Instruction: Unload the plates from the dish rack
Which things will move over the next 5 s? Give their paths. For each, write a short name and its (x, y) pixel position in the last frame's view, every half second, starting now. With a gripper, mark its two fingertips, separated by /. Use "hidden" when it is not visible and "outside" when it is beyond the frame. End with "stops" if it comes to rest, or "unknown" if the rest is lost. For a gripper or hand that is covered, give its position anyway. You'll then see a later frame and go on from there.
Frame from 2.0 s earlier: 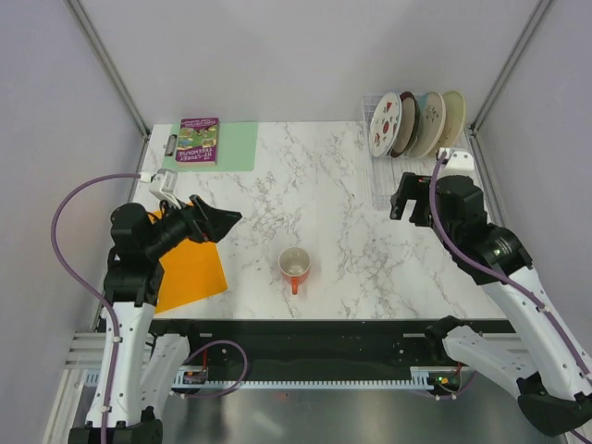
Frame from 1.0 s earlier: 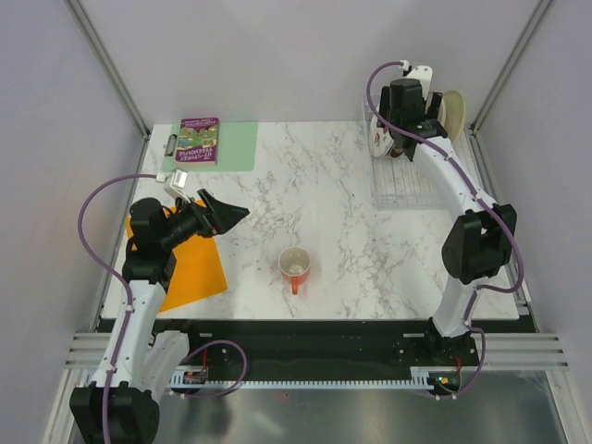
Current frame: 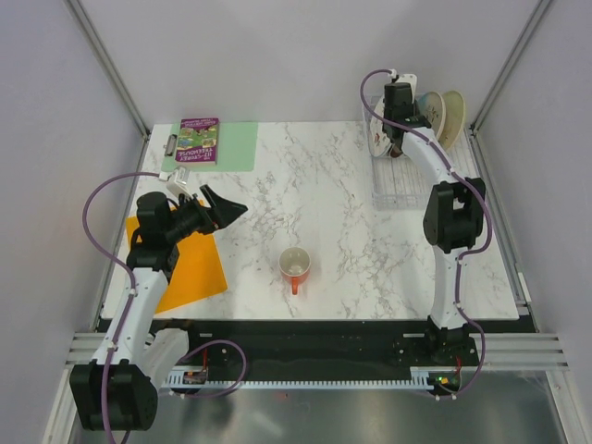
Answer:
white watermelon-pattern plate: (386, 125) (383, 122) (382, 108) (372, 102) (321, 166) (303, 169) (298, 165) (288, 166) (279, 174) (277, 176) (275, 182)
robot's left gripper: (229, 212)/(245, 206) (227, 213)/(243, 208) (231, 218)/(248, 210) (244, 195)/(254, 186) (270, 178)/(274, 172) (283, 181)/(284, 177) (280, 169)/(280, 168) (260, 170)/(262, 169) (259, 174)/(260, 173) (256, 180)/(259, 178) (246, 193)/(260, 185)
robot's right gripper: (396, 124)/(400, 125) (393, 122)/(395, 122) (408, 95)/(411, 95) (392, 105)/(395, 105) (342, 164)/(344, 164) (330, 171)/(331, 171) (319, 167)/(335, 171) (335, 143)/(362, 146) (369, 139)/(398, 144) (384, 138)/(416, 142) (388, 141)/(420, 144)

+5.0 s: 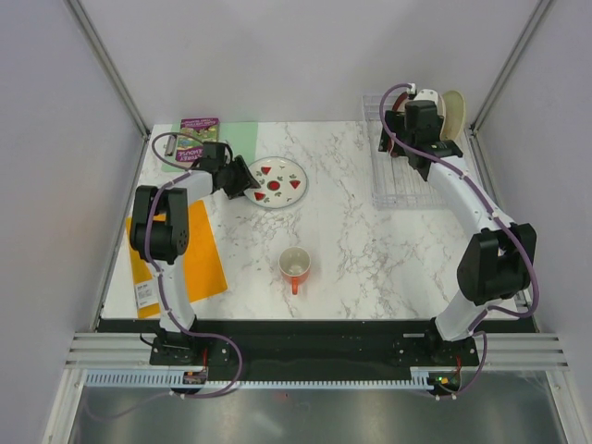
dark red-rimmed plate: (403, 124) (403, 124) (403, 124) (400, 123) (392, 121) hidden (354, 166) (321, 192) (295, 208) (287, 207) (273, 209)
robot's left gripper: (247, 193)/(259, 186) (234, 200)/(257, 189) (220, 170)/(248, 162) (220, 185)/(247, 180) (222, 196)/(249, 191) (226, 199)/(252, 194) (244, 206)/(264, 203) (253, 204)/(270, 202) (260, 208)/(274, 205) (263, 197)/(263, 197) (252, 188)/(254, 188)
robot's right gripper: (388, 141)/(420, 144) (396, 124)/(428, 125) (398, 118)/(428, 118) (411, 114)/(414, 113) (407, 116)/(412, 116) (433, 98)/(439, 98) (381, 149)/(387, 149) (344, 199)/(348, 199) (311, 204)/(315, 204) (309, 200)/(313, 201) (325, 170)/(347, 171)

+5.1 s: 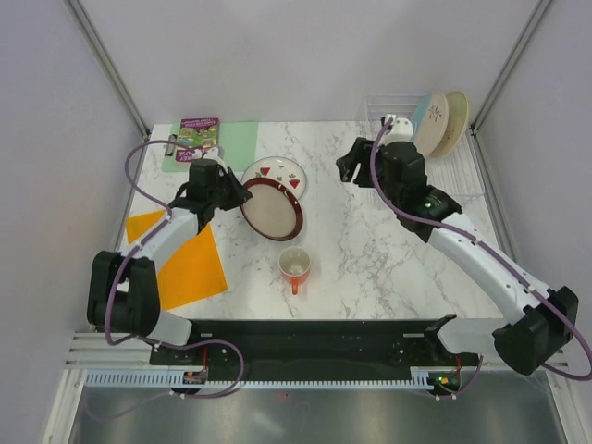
dark red-rimmed plate: (271, 209) (277, 193) (266, 181) stops
robot's left gripper: (248, 194)/(250, 194) (253, 179)/(255, 178) (238, 170)/(240, 169) (246, 174)/(247, 173) (243, 179)/(252, 170) (234, 177)/(249, 169) (231, 177)/(258, 169) (229, 179)/(257, 176) (229, 183)/(257, 179) (230, 189)/(258, 186) (234, 196)/(261, 194)
robot's right gripper: (338, 161)/(361, 162) (361, 171)/(384, 173) (351, 187)/(372, 188) (351, 187)/(373, 188) (355, 184)/(378, 185) (367, 156)/(394, 156) (400, 123)/(429, 126) (434, 104)/(460, 109) (435, 117)/(453, 120) (437, 114)/(440, 114) (445, 113)/(448, 114)

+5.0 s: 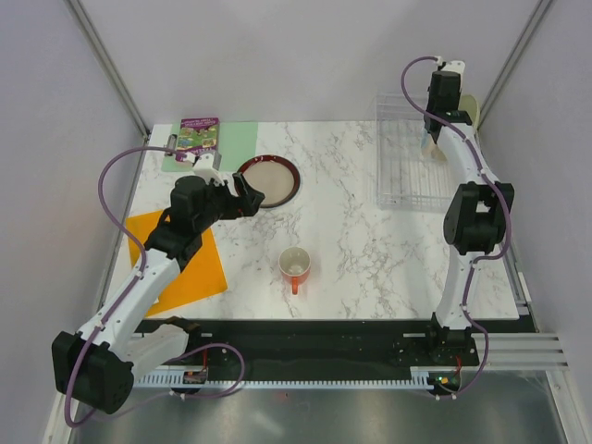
blue and cream plate: (438, 121) hidden (388, 141) (337, 188) (312, 196) (298, 205) (302, 205) (272, 195) (268, 175) stops
robot's left gripper: (235, 196)/(262, 194) (237, 196)/(264, 195) (242, 211)/(266, 210) (248, 211)/(270, 211) (258, 203)/(276, 203) (266, 196)/(266, 196) (271, 189)/(272, 189) (242, 183)/(244, 182) (240, 167)/(241, 166) (238, 159)/(238, 158) (239, 168)/(240, 167)
robot's right gripper: (446, 112)/(449, 113) (470, 99)/(474, 99) (406, 134)/(410, 134) (364, 183)/(367, 184) (334, 194)/(337, 195) (324, 198)/(326, 198) (321, 195)/(341, 198) (345, 177)/(370, 178) (342, 191)/(369, 191) stops

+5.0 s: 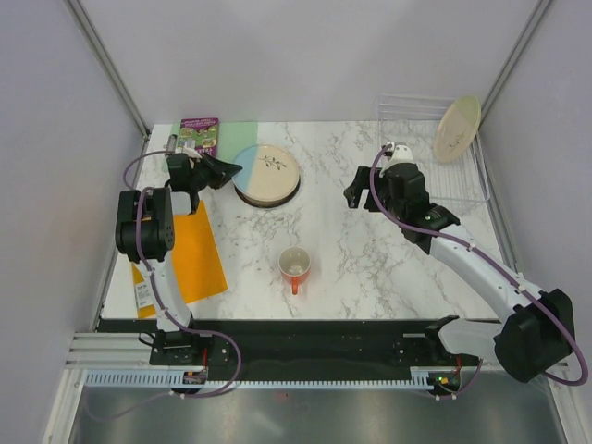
robot's left gripper: (239, 168)/(240, 167) (237, 175)/(240, 170) (237, 177)/(244, 168) (236, 178)/(248, 171) (234, 179)/(247, 173) (232, 176)/(248, 171) (231, 182)/(250, 177) (232, 182)/(258, 175) (217, 181)/(245, 173) (225, 194)/(254, 188) (223, 194)/(253, 189)
robot's right gripper: (346, 192)/(373, 192) (348, 194)/(374, 194) (348, 195)/(374, 195) (349, 194)/(375, 195) (350, 193)/(376, 193) (350, 193)/(376, 193) (352, 192)/(379, 193) (363, 187)/(391, 188) (419, 142)/(451, 149) (473, 126)/(502, 138) (469, 117)/(492, 125)

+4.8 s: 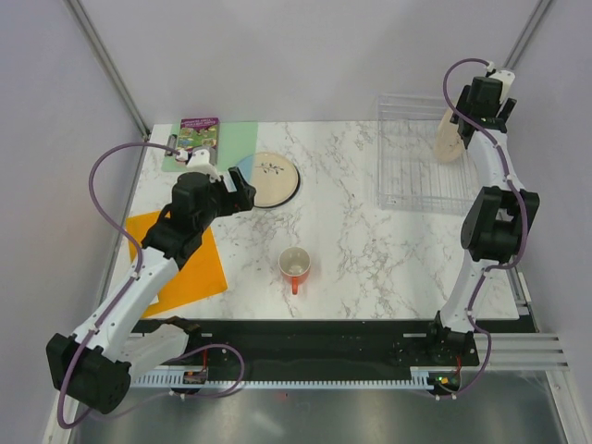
green and cream plate: (458, 130) (458, 128) (457, 129) (463, 123) (451, 102) (397, 144) (351, 189) (311, 211) (295, 212) stops
robot's left gripper: (223, 193)/(253, 189) (224, 194)/(254, 190) (225, 197)/(255, 193) (224, 203)/(253, 199) (225, 208)/(254, 203) (229, 219)/(256, 214) (243, 224)/(266, 220) (254, 214)/(274, 212) (254, 213)/(273, 210) (257, 207)/(260, 206) (259, 208)/(269, 207)
robot's right gripper: (467, 117)/(495, 127) (476, 122)/(478, 122) (476, 122)/(476, 122) (484, 115)/(484, 115) (485, 94)/(485, 94) (424, 135)/(424, 135) (386, 191)/(387, 191) (343, 201)/(343, 201) (322, 208)/(323, 208) (324, 200)/(325, 200) (324, 199)/(324, 199)

